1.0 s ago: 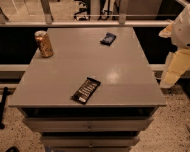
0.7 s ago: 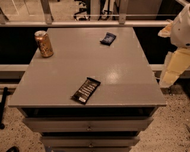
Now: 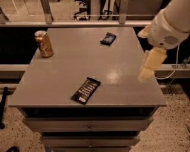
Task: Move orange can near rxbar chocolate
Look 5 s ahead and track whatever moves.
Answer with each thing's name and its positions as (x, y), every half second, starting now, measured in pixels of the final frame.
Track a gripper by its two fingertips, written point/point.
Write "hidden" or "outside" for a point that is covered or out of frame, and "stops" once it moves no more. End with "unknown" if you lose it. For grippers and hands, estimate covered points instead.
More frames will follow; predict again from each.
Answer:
orange can: (44, 44) (44, 44) (44, 44) (44, 44) (44, 44) (44, 44) (44, 44) (44, 44) (45, 44) (60, 40) (76, 43)
robot gripper: (142, 80)/(138, 35) (119, 74)/(118, 33) (96, 68)/(97, 31) (86, 62)/(90, 28) (68, 53)/(76, 25) (53, 50)/(63, 26) (37, 49)/(49, 27) (31, 51)/(42, 31) (32, 49)/(39, 36) (48, 43)/(55, 31) (64, 45)/(70, 33)

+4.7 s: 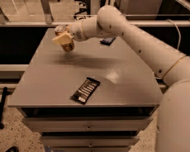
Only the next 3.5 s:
orange can: (65, 39) (81, 45) (97, 51) (100, 59) (100, 64) (100, 68) stops
robot gripper: (53, 41)/(60, 30) (69, 47)/(75, 35) (85, 53)/(90, 41) (88, 60)/(92, 49) (88, 65)/(92, 53) (87, 69)/(92, 56) (95, 76)/(103, 57) (107, 84)/(119, 57)

